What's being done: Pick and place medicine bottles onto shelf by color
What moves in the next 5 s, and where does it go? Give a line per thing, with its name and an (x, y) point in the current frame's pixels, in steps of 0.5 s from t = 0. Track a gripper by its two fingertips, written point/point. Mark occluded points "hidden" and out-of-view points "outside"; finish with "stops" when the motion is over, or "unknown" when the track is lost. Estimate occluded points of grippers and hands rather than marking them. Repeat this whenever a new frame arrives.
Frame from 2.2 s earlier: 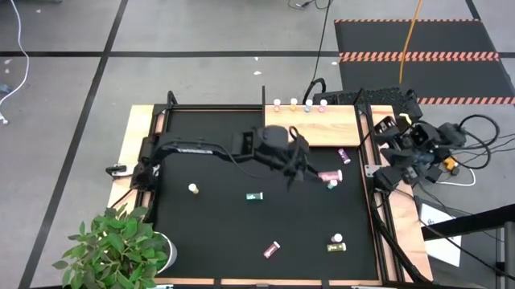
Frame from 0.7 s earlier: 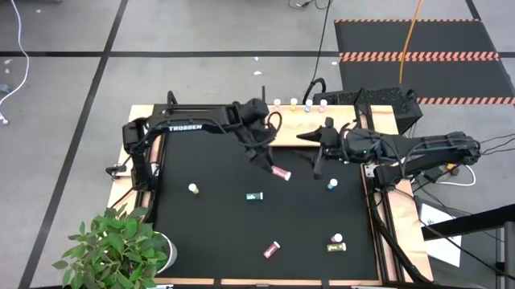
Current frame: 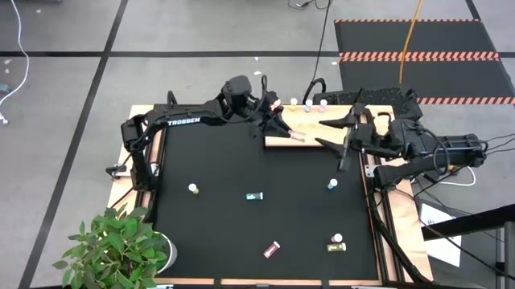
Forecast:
pink medicine bottle: (296, 136) (300, 131) (302, 129) (300, 125) (294, 115) (286, 108) (280, 111) stops
left gripper: (290, 137)/(292, 130) (292, 132)/(295, 126) (293, 131)/(295, 124) (286, 124)/(288, 117) (266, 109)/(269, 102) (251, 98)/(255, 92) (259, 105)/(262, 99) (265, 106)/(267, 101) (267, 106)/(268, 101) (268, 107)/(269, 102) (270, 110)/(271, 104)
right gripper: (315, 139)/(319, 122) (305, 142)/(309, 125) (306, 137)/(309, 123) (302, 130)/(305, 120) (291, 119)/(294, 109) (281, 111)/(284, 102) (277, 114)/(281, 106) stops

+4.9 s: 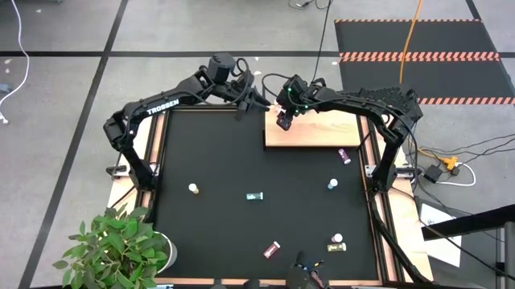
left gripper: (270, 110)/(271, 104) (270, 110)/(271, 104) (269, 111)/(271, 105) (268, 105)/(270, 100) (268, 105)/(270, 100) (268, 105)/(270, 100) (269, 104)/(270, 98) (270, 104)/(270, 97) (270, 103)/(270, 96) (265, 103)/(266, 97) (256, 109)/(257, 104)
right gripper: (278, 115)/(281, 107) (279, 112)/(282, 104) (285, 116)/(287, 109) (288, 118)/(291, 112) (287, 118)/(291, 112) (285, 116)/(289, 112) (284, 118)/(288, 114) (283, 115)/(287, 112) (282, 116)/(286, 113) (283, 115)/(287, 111) (286, 111)/(290, 108)

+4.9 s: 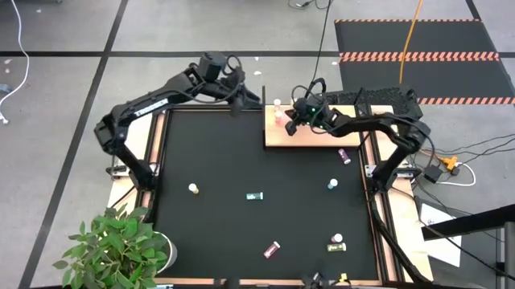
yellow medicine bottle: (193, 189) (193, 189) (193, 189) (193, 189) (193, 189) hidden hidden hidden hidden (200, 189) (222, 183)
left gripper: (260, 104)/(261, 99) (241, 129)/(243, 124) (231, 159)/(233, 153) (245, 182)/(247, 176) (243, 197)/(246, 189) (223, 202)/(227, 190) (197, 202)/(207, 193) (187, 193)/(200, 193) (188, 188)/(199, 192) (195, 185)/(204, 191) (218, 181)/(226, 185)
right gripper: (284, 112)/(288, 109) (294, 106)/(296, 104) (307, 131)/(308, 128) (307, 150)/(308, 148) (309, 158)/(310, 156) (309, 156)/(310, 154) (308, 153)/(309, 151) (308, 153)/(309, 150) (307, 153)/(308, 150) (305, 154)/(306, 151) (299, 160)/(301, 156)

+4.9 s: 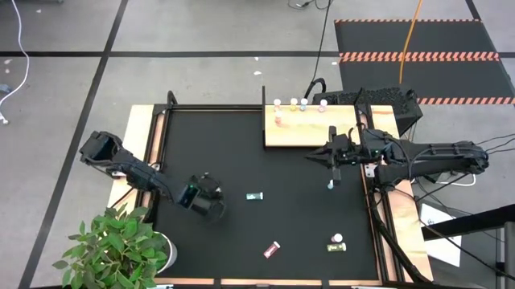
yellow medicine bottle: (216, 189) (249, 160) (258, 154) (261, 163) (263, 165) (263, 165) (263, 165) (286, 122) (296, 112) (294, 114) (293, 115)
left gripper: (211, 185)/(220, 192) (248, 164)/(250, 156) (254, 157)/(257, 149) (257, 166)/(260, 159) (259, 168)/(262, 161) (259, 168)/(262, 160) (258, 171)/(262, 158) (253, 168)/(255, 149) (244, 148)/(244, 131) (243, 139)/(242, 123) (242, 134)/(241, 118)
right gripper: (304, 158)/(306, 155) (281, 169)/(280, 161) (267, 166)/(266, 149) (262, 166)/(262, 150) (260, 169)/(260, 157) (260, 169)/(260, 159) (261, 169)/(261, 161) (282, 125)/(286, 116) (291, 111)/(297, 105) stops

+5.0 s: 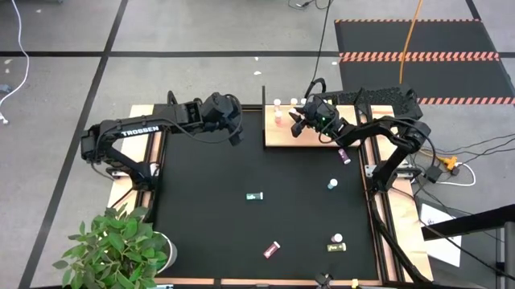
teal medicine bottle: (254, 196) (254, 196) (254, 196) (254, 196) (254, 196) (254, 196) (259, 189) (267, 178) (275, 167) (279, 162) (282, 160)
left gripper: (242, 134)/(241, 118) (242, 134)/(241, 118) (242, 135)/(241, 119) (251, 164)/(252, 147) (251, 192)/(253, 176) (250, 202)/(253, 189) (256, 195)/(257, 184) (264, 184)/(265, 174) (272, 172)/(272, 165) (277, 167)/(277, 159) (279, 165)/(279, 157)
right gripper: (289, 114)/(296, 108) (289, 114)/(296, 108) (291, 107)/(299, 100) (301, 115)/(308, 106) (300, 131)/(303, 127) (297, 150)/(298, 144) (293, 160)/(294, 149) (288, 164)/(289, 150) (283, 167)/(284, 151) stops

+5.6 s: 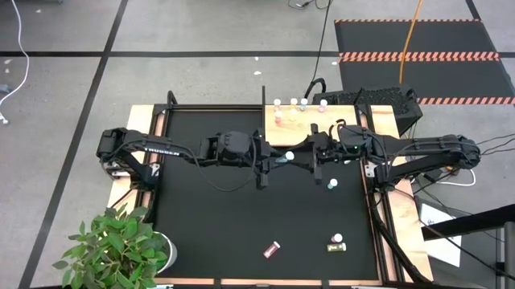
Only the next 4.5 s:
teal medicine bottle: (285, 157) (293, 144) (300, 130) (309, 114) (305, 115) stops
left gripper: (282, 163)/(282, 155) (278, 162)/(276, 151) (274, 160)/(270, 147) (268, 156)/(264, 142) (264, 152)/(262, 139) (264, 152)/(262, 138) (265, 152)/(262, 138) (269, 157)/(266, 143) (278, 170)/(273, 156) (279, 178)/(275, 162)
right gripper: (285, 162)/(285, 151) (291, 148)/(293, 138) (298, 134)/(302, 125) (304, 117)/(309, 110) (302, 116)/(308, 110) (302, 116)/(308, 110) (302, 116)/(308, 108) (308, 111)/(314, 102) (314, 132)/(318, 122) (327, 154)/(328, 143)

